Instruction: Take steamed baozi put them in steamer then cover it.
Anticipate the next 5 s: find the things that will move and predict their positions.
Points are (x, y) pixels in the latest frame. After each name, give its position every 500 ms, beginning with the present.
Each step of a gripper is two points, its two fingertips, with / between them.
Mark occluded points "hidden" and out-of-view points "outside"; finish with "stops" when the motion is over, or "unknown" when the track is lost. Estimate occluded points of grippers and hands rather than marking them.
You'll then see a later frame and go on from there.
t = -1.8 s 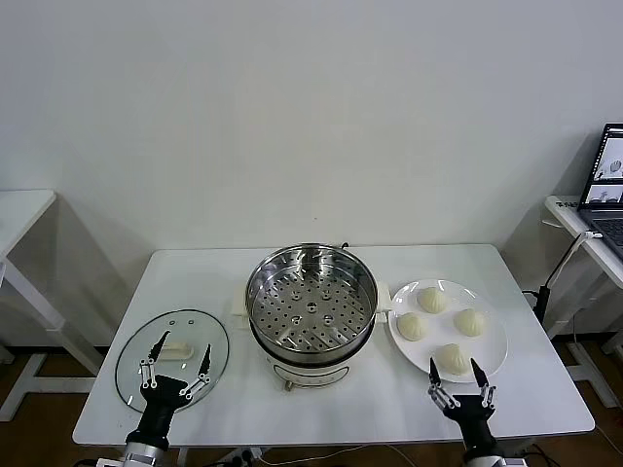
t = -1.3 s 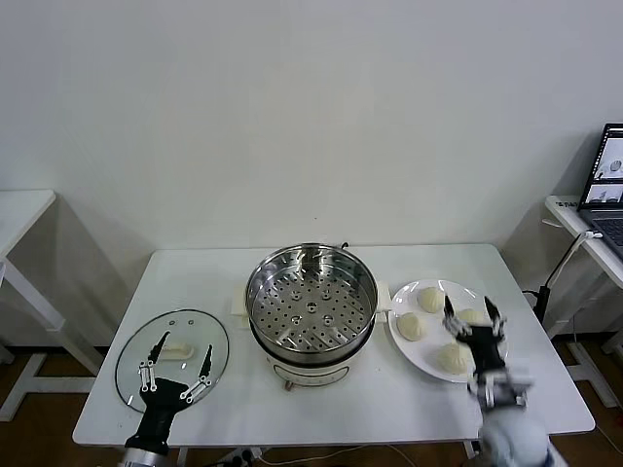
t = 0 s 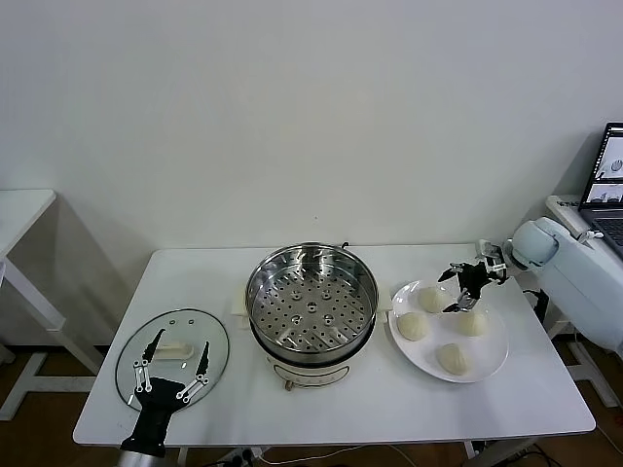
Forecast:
white baozi: (432, 300) (432, 300) (432, 300) (409, 270) (385, 240) (354, 250) (320, 269) (306, 277) stops
robot's right gripper: (448, 285)/(453, 315) (443, 286)/(450, 315) (435, 289)/(441, 314) (431, 277)/(439, 298) (376, 226)/(396, 245) (327, 245)/(354, 255) (307, 270)/(335, 275) (295, 276)/(329, 281) (317, 253)/(351, 267) (406, 259)/(425, 290) (424, 299)/(435, 330)

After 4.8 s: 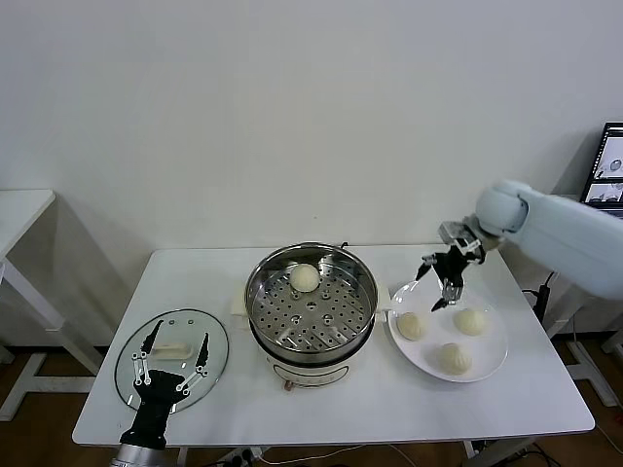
white baozi: (412, 326) (411, 325) (411, 324) (396, 310) (373, 287) (344, 274) (299, 299) (280, 312) stops
robot's right gripper: (425, 288)/(439, 319) (417, 308)/(426, 338) (412, 311)/(420, 338) (416, 305)/(424, 327) (396, 255)/(409, 277) (332, 264)/(346, 286) (292, 291)/(304, 313) (278, 301)/(291, 324) (286, 282)/(305, 313) (397, 264)/(419, 295) (455, 318)/(476, 351)

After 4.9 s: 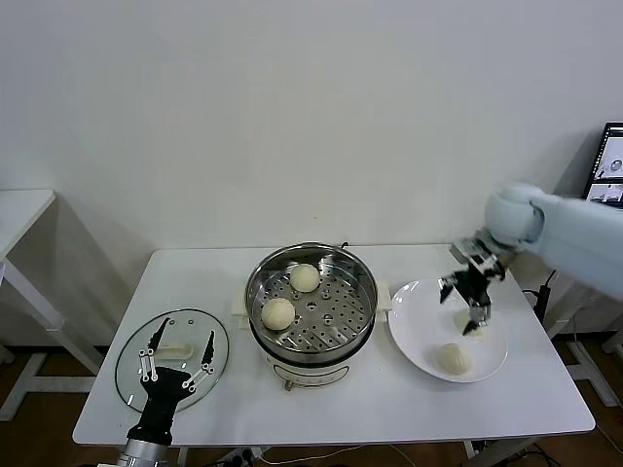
white baozi: (454, 358) (453, 357) (452, 357) (442, 350) (393, 318) (344, 286) (321, 322) (317, 335) stops
robot's right gripper: (451, 309)/(473, 341) (458, 337)/(476, 370) (453, 343)/(468, 373) (451, 335)/(465, 360) (400, 267)/(423, 289) (332, 285)/(365, 293) (311, 325)/(343, 321) (307, 339)/(338, 332) (303, 326)/(343, 319) (362, 254)/(395, 278) (452, 265)/(467, 296)

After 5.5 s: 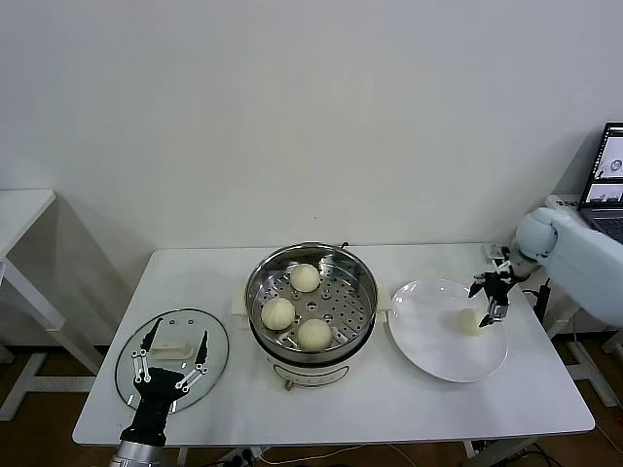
white baozi: (470, 322) (470, 322) (471, 321) (452, 288) (395, 253) (358, 273) (349, 287) (349, 297) stops
robot's left gripper: (159, 321)/(206, 334) (159, 322)/(206, 335) (158, 324)/(206, 336) (156, 316)/(204, 328) (158, 311)/(206, 324) (152, 311)/(201, 323) (147, 312)/(197, 323) (145, 312)/(194, 324) (145, 309)/(193, 320) (142, 301)/(186, 316) (145, 326)/(169, 348)
robot's right gripper: (477, 298)/(486, 328) (468, 307)/(476, 335) (469, 313)/(475, 335) (459, 290)/(467, 311) (389, 250)/(402, 271) (347, 270)/(362, 290) (344, 284)/(358, 303) (341, 285)/(362, 311) (314, 265)/(331, 299) (360, 161)/(337, 194) (466, 212)/(428, 223)

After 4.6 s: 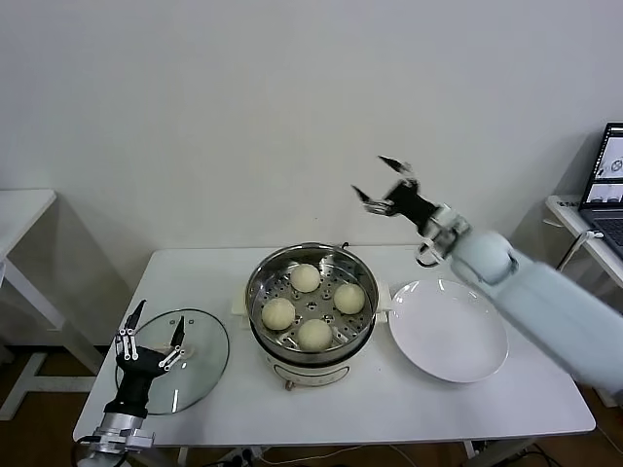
glass lid with cream handle: (172, 361) (172, 361) (172, 361) (171, 360) (168, 358) (166, 357) (181, 321) (208, 262) (294, 276) (312, 291) (316, 293)
robot's left gripper: (143, 303)/(184, 318) (146, 334)/(166, 356) (152, 338)/(166, 359) (160, 327)/(172, 347) (167, 322)/(177, 340) (168, 329)/(171, 335) (143, 294)/(146, 297) (187, 228)/(190, 231) (279, 236)/(281, 240) (307, 253)/(308, 257) (315, 253)/(316, 257)
robot's right gripper: (388, 160)/(359, 188) (474, 230)/(436, 239) (486, 274)/(448, 279) (489, 288)/(451, 292) (488, 291)/(450, 295) (488, 288)/(449, 291) (486, 287)/(447, 290) (490, 286)/(450, 289) (493, 290)/(454, 292) (491, 294)/(453, 296) (490, 295)/(451, 297)

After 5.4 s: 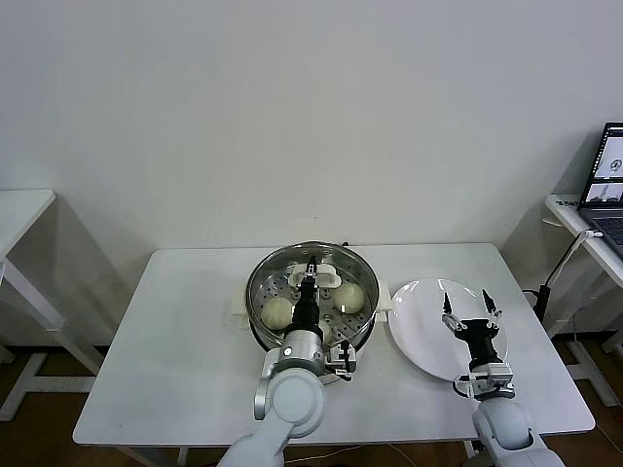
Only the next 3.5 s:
robot's left gripper: (314, 257)/(314, 260) (311, 258)/(311, 262) (312, 261)/(312, 265) (308, 255)/(308, 272) (296, 254)/(303, 284) (203, 244)/(240, 268) (164, 285)/(206, 298) (147, 301)/(190, 311)
robot's right gripper: (488, 294)/(450, 296) (486, 292)/(448, 294) (485, 291)/(447, 293) (483, 292)/(445, 295) (483, 292)/(445, 295) (483, 297)/(445, 297) (483, 308)/(445, 306) (479, 321)/(442, 318)

